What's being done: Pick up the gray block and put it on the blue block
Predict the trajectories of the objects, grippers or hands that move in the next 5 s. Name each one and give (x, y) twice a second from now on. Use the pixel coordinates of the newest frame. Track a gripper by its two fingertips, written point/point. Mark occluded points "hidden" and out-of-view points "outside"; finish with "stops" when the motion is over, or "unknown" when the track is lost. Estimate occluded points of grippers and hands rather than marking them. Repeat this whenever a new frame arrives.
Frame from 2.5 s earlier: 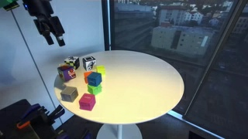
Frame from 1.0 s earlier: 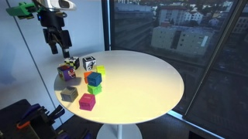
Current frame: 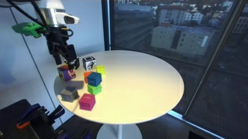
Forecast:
gripper: (71, 70)/(60, 65) (71, 67)/(60, 62) (71, 72)/(59, 67) (72, 81)/(60, 75) (79, 89)/(66, 84) (81, 92)/(68, 87) (80, 91)/(67, 86) (78, 90)/(65, 86) (77, 92)/(64, 87) (75, 95)/(64, 90) (73, 95)/(66, 92)

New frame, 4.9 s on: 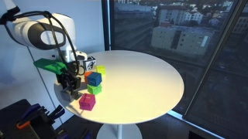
gray block: (69, 94) (69, 88) (70, 81) (73, 75) (77, 70) (81, 69) (84, 69) (89, 69) (92, 70) (93, 72) (93, 72)
gripper: (73, 95)/(66, 92) (72, 90)/(65, 87) (73, 82)/(66, 79) (76, 75)/(69, 72) (80, 71)/(74, 68) (83, 68)/(78, 65) (86, 70)/(82, 66) (92, 69)/(87, 66) (93, 71)/(89, 67) (94, 72)/(90, 68) (95, 71)/(88, 65)

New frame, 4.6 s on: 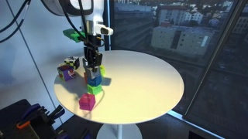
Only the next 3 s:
gripper: (94, 72)/(90, 68) (95, 70)/(87, 64) (84, 63)/(76, 57) (71, 56)/(63, 51) (63, 42)/(55, 38) (60, 30)/(52, 27) (61, 29)/(52, 26)

